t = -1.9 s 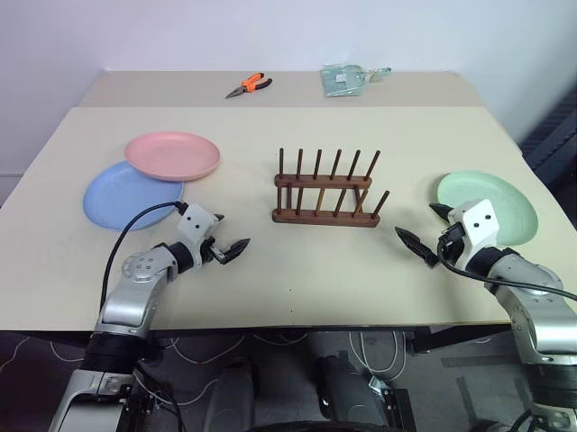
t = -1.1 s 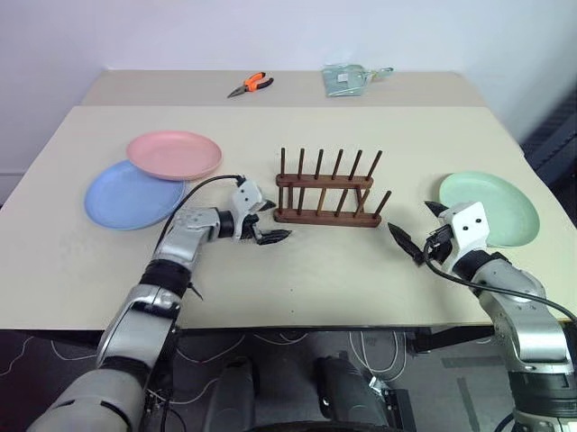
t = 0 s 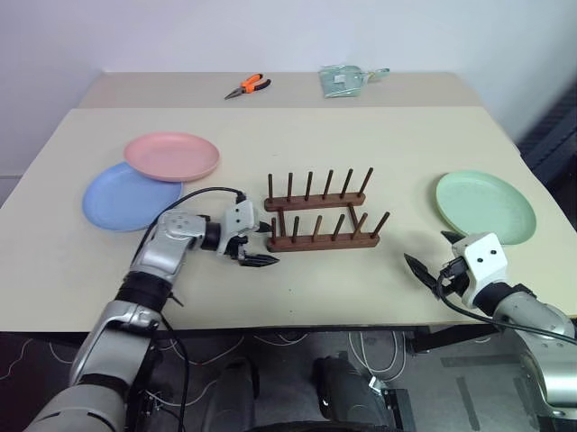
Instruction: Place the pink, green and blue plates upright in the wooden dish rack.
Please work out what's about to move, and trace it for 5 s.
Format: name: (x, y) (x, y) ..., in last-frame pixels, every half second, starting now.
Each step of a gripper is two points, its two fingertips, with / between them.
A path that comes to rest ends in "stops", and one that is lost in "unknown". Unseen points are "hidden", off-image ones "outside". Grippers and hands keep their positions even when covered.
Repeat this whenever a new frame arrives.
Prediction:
wooden dish rack: (325, 213) (329, 210) (329, 195) (329, 192) stops
pink plate: (174, 155) (174, 155) (174, 155) (174, 155) (177, 154) (205, 139) (331, 97) (347, 102) (386, 79) (392, 108) (401, 134)
left gripper: (275, 229)/(280, 260) (277, 256)/(280, 266) (287, 231)/(291, 240) (216, 170)/(243, 182) (161, 162)/(172, 169) (181, 154)/(185, 160) (281, 104)/(279, 109) (314, 100)/(303, 103) (232, 148)/(252, 166) (239, 196)/(260, 220) (258, 207)/(276, 235)
right gripper: (404, 253)/(441, 231) (371, 257)/(375, 252) (364, 235)/(370, 229) (350, 248)/(375, 225) (341, 250)/(369, 222) (343, 234)/(366, 216) (349, 151)/(346, 185) (350, 150)/(349, 164) (371, 125)/(377, 126) (379, 140)/(386, 139) (391, 157)/(397, 156)

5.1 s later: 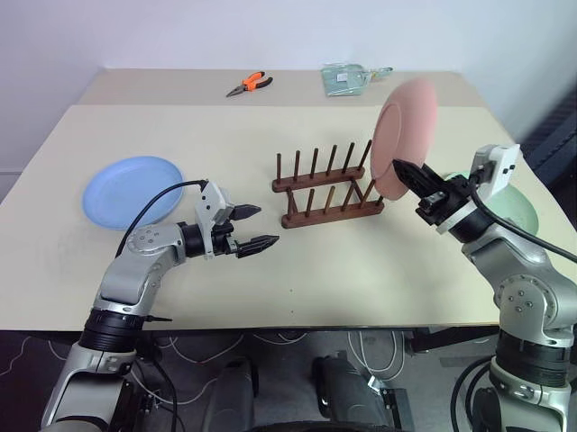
pink plate: (403, 139) (398, 137) (389, 150) (382, 157) (380, 156) (378, 155) (381, 155) (384, 156) (396, 157) (388, 157) (388, 157)
green plate: (488, 209) (488, 209) (488, 209) (496, 190) (507, 167) (518, 144) (482, 83) (393, 115) (343, 158) stops
left gripper: (261, 209)/(279, 238) (262, 213)/(280, 242) (263, 219)/(280, 248) (262, 219)/(279, 248) (260, 219)/(277, 248) (258, 220)/(275, 248) (255, 217)/(273, 246) (256, 217)/(274, 246) (256, 217)/(274, 246) (183, 167)/(217, 185) (99, 187)/(105, 194)
right gripper: (393, 160)/(399, 159) (391, 156)/(398, 155) (386, 164)/(393, 162) (408, 171)/(425, 161) (448, 176)/(459, 170) (487, 182)/(492, 179) (451, 124)/(459, 123) (387, 139)/(395, 138) (352, 161)/(362, 154) (341, 164)/(370, 116) (308, 208)/(331, 158)

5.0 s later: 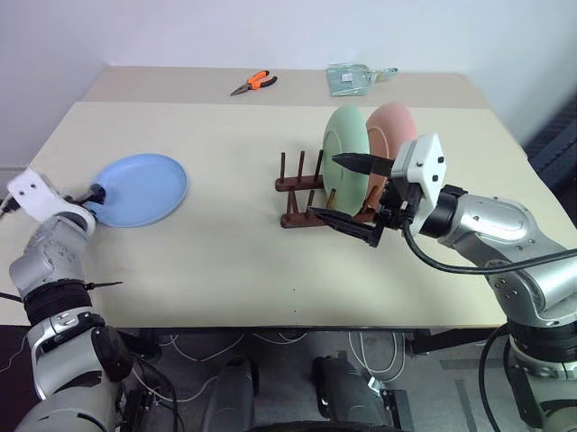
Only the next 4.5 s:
blue plate: (137, 190) (154, 177) (261, 90) (261, 98) (272, 112) (287, 119) (302, 126) (296, 163) stops
left gripper: (99, 187)/(105, 194) (109, 185)/(114, 191) (209, 67)/(206, 75) (214, 49)/(210, 72) (166, 56)/(174, 82) (197, 126)/(210, 147) (229, 195)/(245, 212) (232, 195)/(249, 212) (229, 195)/(245, 212) (199, 207)/(215, 221)
right gripper: (308, 208)/(331, 158) (300, 212)/(325, 160) (284, 114)/(279, 166) (261, 143)/(266, 150) (269, 142)/(274, 147) (280, 134)/(287, 137) (292, 126)/(300, 127) (279, 134)/(303, 133) (319, 85)/(357, 58) (429, 224)/(458, 209)

